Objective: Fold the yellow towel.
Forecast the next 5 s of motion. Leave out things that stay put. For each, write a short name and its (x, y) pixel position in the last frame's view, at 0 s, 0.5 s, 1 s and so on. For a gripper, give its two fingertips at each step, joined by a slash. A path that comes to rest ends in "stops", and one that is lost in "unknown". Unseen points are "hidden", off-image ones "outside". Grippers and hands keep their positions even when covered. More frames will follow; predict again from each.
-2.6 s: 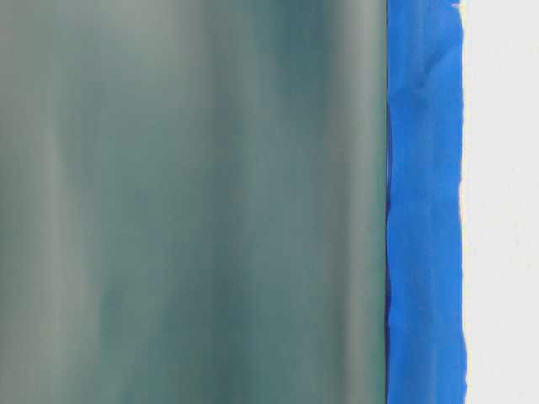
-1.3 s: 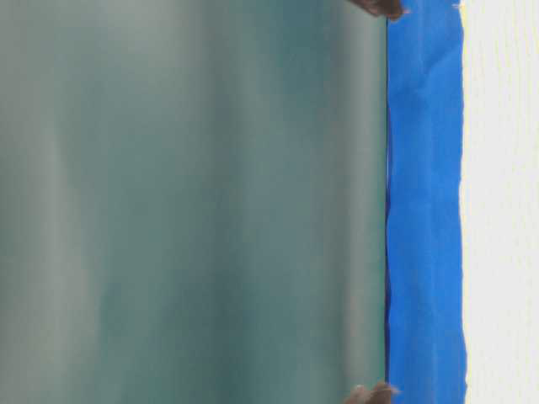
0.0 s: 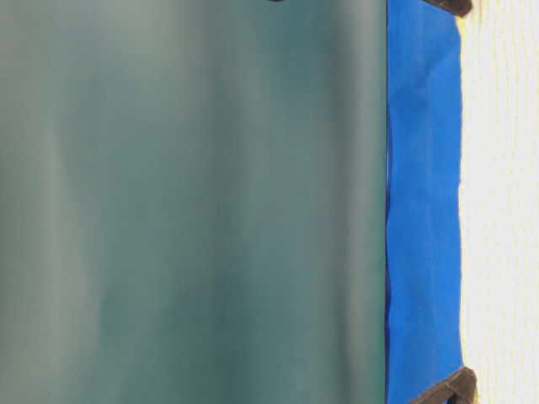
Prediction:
yellow striped towel: (504, 202) (487, 202) (482, 204) (509, 182) (526, 168) hidden hidden hidden hidden hidden hidden
left gripper: (470, 372)/(473, 384) (421, 374)/(424, 380) (424, 386)/(428, 392) outside outside outside outside outside outside outside outside
right gripper: (466, 12)/(468, 5) (415, 17)/(421, 11) (419, 8)/(424, 3) outside outside outside outside outside outside outside outside

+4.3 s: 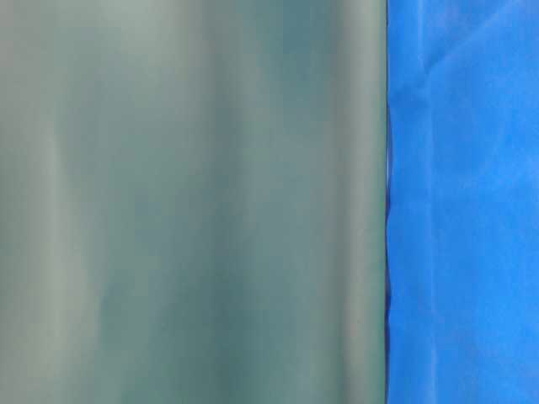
yellow striped towel: hidden hidden (520, 168) (435, 200) (431, 206) (427, 211) (425, 179) (425, 86) (434, 35) (480, 63) (480, 109)
left gripper: outside outside outside outside outside outside (369, 204)/(363, 201) (365, 35)/(358, 34) (358, 0)/(352, 0) (500, 0)/(492, 0) (515, 80)/(509, 76)
right gripper: outside outside outside outside outside outside (314, 106)/(319, 102) (311, 131)/(316, 127) (337, 80)/(341, 76) (339, 141)/(344, 137) (350, 169)/(355, 165)

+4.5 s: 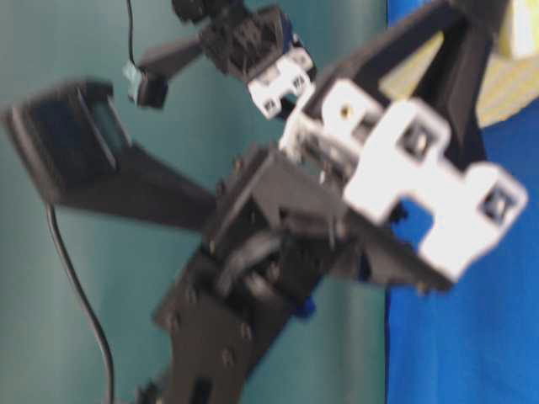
yellow striped towel: (480, 63) (480, 109) (480, 155) (480, 193) (483, 197) (483, 199) (483, 199) (483, 199) (483, 199) (480, 199) (470, 199)
left gripper: (501, 0)/(493, 0) (515, 81)/(509, 76) (528, 162)/(526, 153) (518, 236)/(516, 224) (411, 284)/(400, 274) (356, 305)/(340, 296) (357, 279)/(344, 274) (398, 254)/(390, 251) (441, 242)/(436, 241) (435, 240)/(431, 237) (406, 241)/(401, 237)
right gripper: (339, 141)/(344, 137) (350, 170)/(355, 165) (361, 198)/(366, 194) (366, 205)/(370, 200) (341, 123)/(348, 118) (331, 90)/(340, 84) (344, 115)/(353, 110) (387, 142)/(393, 137) (428, 151)/(433, 146) (424, 148)/(430, 144) (396, 150)/(402, 146)

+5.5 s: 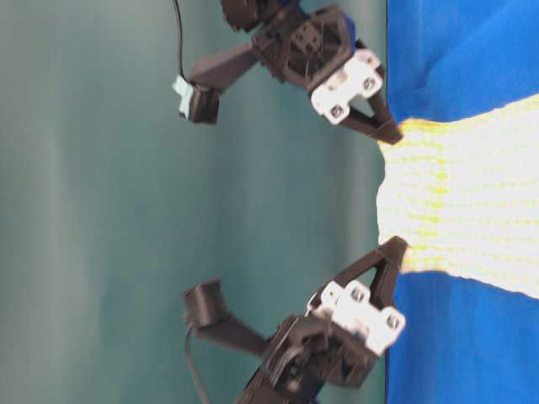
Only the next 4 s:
yellow striped towel: (465, 197) (495, 189) (517, 179) (519, 190) stops
left gripper: (405, 242)/(400, 239) (490, 281)/(480, 274) (537, 312)/(537, 303) (537, 319)/(537, 307) (537, 323)/(537, 305) (470, 380)/(461, 369) outside outside outside
right gripper: (395, 142)/(401, 138) (457, 111)/(466, 104) (523, 75)/(533, 65) (536, 65)/(537, 54) (537, 73)/(537, 59) (440, 28)/(452, 18) outside outside outside

